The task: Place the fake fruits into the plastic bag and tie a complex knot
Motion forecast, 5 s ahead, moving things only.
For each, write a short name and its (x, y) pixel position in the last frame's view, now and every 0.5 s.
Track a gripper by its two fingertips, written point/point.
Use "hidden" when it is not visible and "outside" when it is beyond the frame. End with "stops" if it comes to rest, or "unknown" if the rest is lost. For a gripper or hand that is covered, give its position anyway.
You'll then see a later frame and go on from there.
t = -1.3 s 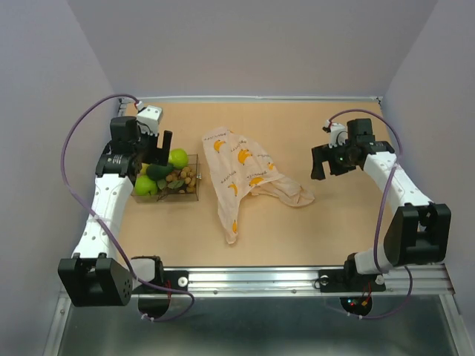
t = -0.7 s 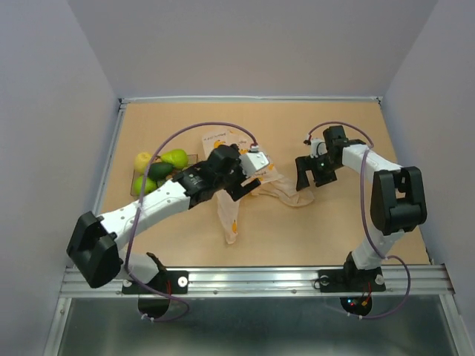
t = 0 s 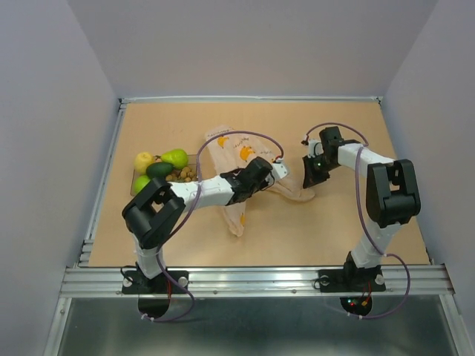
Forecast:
banana-print plastic bag: (249, 174) (263, 155) (277, 135) (291, 115) (287, 112) (283, 116) (291, 119) (293, 133) (293, 126) (295, 144) (292, 163)
robot's left gripper: (250, 179)/(252, 181) (265, 155)/(265, 155) (275, 99)/(275, 99) (275, 90)/(275, 90) (271, 88)/(271, 88) (275, 87)/(275, 87) (275, 85)/(275, 85) (296, 113)/(296, 113) (249, 108)/(249, 108) (232, 125)/(250, 127) (255, 121)/(268, 144)
robot's right gripper: (304, 187)/(304, 187) (308, 143)/(326, 141) (330, 119)/(345, 126) (353, 114)/(361, 130) (344, 122)/(344, 139) (314, 136)/(315, 153) (313, 137)/(313, 153) (297, 133)/(297, 150) (334, 124)/(334, 124) (318, 137)/(318, 137) (304, 143)/(304, 143)

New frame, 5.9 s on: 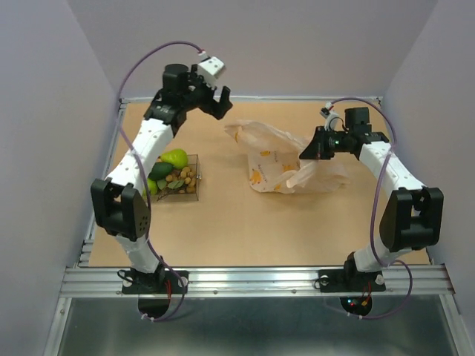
banana-print plastic bag: (288, 161) (298, 156) (296, 156) (296, 156) (296, 156) (296, 157) (290, 160) (270, 170) (264, 166) stops
dark green avocado: (160, 171) (160, 171) (160, 171) (161, 171) (162, 170) (164, 165) (192, 148) (255, 150) hidden (252, 177) (254, 177)
robot's left gripper: (214, 90)/(233, 105) (135, 137)/(155, 153) (143, 159)/(154, 177) (153, 162)/(160, 179) (157, 167)/(162, 180) (154, 162)/(159, 176) (190, 139)/(193, 155) (260, 145)/(263, 158) (218, 129)/(232, 146) (165, 139)/(182, 155) (169, 149)/(183, 164)
robot's right gripper: (299, 157)/(299, 157) (298, 151)/(298, 151) (296, 151)/(296, 151) (296, 150)/(296, 150) (296, 150)/(296, 150) (296, 151)/(296, 151) (291, 155)/(291, 155) (279, 149)/(279, 149) (277, 149)/(277, 149) (279, 153)/(279, 153) (280, 157)/(280, 157)

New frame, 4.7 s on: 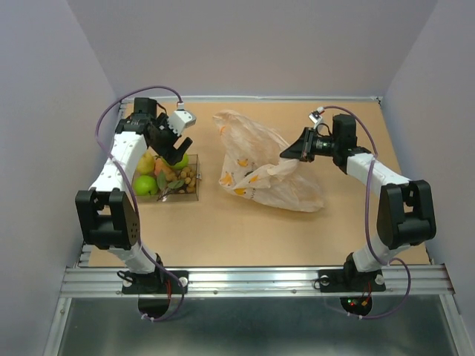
banana-print plastic bag: (266, 166) (267, 168) (267, 168) (267, 168) (267, 168) (268, 169) (270, 176) (268, 173) stops
dark green avocado: (252, 177) (255, 177) (255, 177) (255, 177) (255, 177) (255, 177) hidden (263, 177) stops
green pear: (176, 159) (176, 159) (177, 159) (176, 159) (176, 159) (185, 159) (240, 166) (253, 188) (253, 196) stops
robot's left gripper: (166, 143)/(181, 160) (169, 149)/(183, 165) (173, 151)/(184, 164) (173, 145)/(184, 159) (174, 152)/(187, 167) (174, 144)/(187, 157) (251, 135)/(260, 154) (211, 117)/(225, 135) (128, 135)/(149, 147) (134, 152)/(153, 163) (139, 157)/(153, 164)

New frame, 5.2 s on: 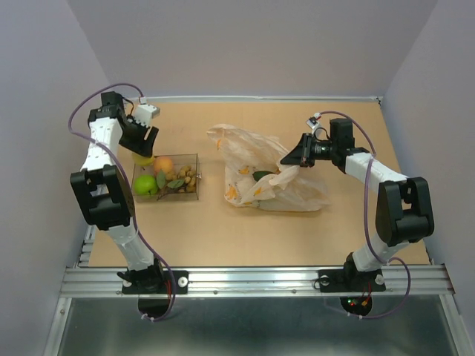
banana-print plastic bag: (268, 171) (268, 171) (270, 170) (270, 168) (270, 168) (270, 168) (270, 168) (270, 168) (273, 169) (280, 169) (286, 165)
round yellow pear: (143, 156) (205, 137) (268, 157) (249, 172) (246, 175) (246, 175) (246, 175) (246, 175) (246, 176) (249, 172) (256, 159)
brown longan bunch with leaves: (179, 181) (179, 181) (179, 181) (179, 181) (179, 181) (179, 181) (179, 180) (172, 146) (233, 144) (267, 157) (275, 145)
robot's left gripper: (137, 148)/(152, 155) (208, 125)/(218, 137) (274, 144)/(283, 161) (199, 118)/(213, 135) (140, 163)/(155, 176) (155, 180)/(167, 188) (169, 189)/(171, 190) (164, 157)/(164, 157) (231, 145)/(231, 145) (249, 175)/(249, 175) (275, 150)/(276, 152)
robot's right gripper: (280, 162)/(280, 162) (280, 161)/(280, 161) (283, 154)/(283, 154) (284, 154)/(284, 154) (284, 155)/(284, 155) (284, 155)/(284, 155) (284, 156)/(284, 156) (284, 156)/(284, 156) (285, 154)/(285, 154) (286, 148)/(286, 148) (286, 148)/(286, 148)

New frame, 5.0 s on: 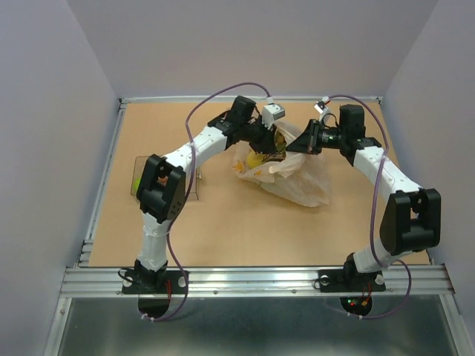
brown longan bunch with leaves: (275, 145) (279, 155) (275, 159) (275, 159) (275, 159) (275, 158) (276, 157) (278, 156) (279, 157) stops
orange-red peach: (159, 170) hidden (159, 170) (159, 170) (161, 171) (170, 163) (211, 134) (274, 151) stops
robot's left gripper: (275, 150)/(276, 152) (242, 137)/(256, 148) (142, 142)/(165, 152) (145, 163)/(166, 171) (152, 169)/(169, 174) (157, 168)/(173, 172) (211, 131)/(224, 138) (274, 142)/(288, 147) (208, 129)/(225, 138) (138, 172)/(159, 182) (137, 176)/(156, 185)
robot's right gripper: (286, 148)/(286, 148) (287, 151)/(287, 151) (281, 160)/(281, 160) (281, 160)/(281, 160) (281, 161)/(281, 161) (281, 161)/(281, 161) (282, 155)/(282, 155) (284, 149)/(284, 149) (285, 149)/(285, 149) (286, 154)/(286, 154) (286, 156)/(286, 156)

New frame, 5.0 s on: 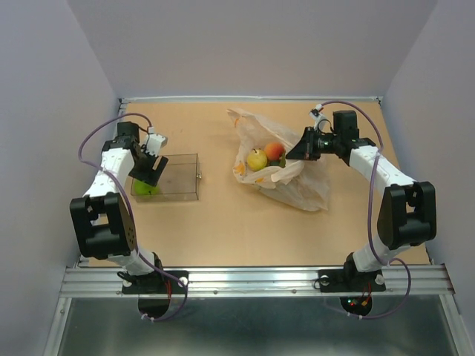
green apple: (145, 186) (157, 177) (196, 162) (276, 154) stops
robot's left gripper: (137, 176)/(156, 185) (143, 184)/(160, 191) (185, 131)/(199, 139) (270, 145)/(282, 153) (235, 110)/(251, 122) (224, 114)/(236, 126) (238, 105)/(248, 116) (236, 106)/(246, 118) (236, 108)/(246, 123) (233, 114)/(242, 128) (239, 117)/(239, 117)

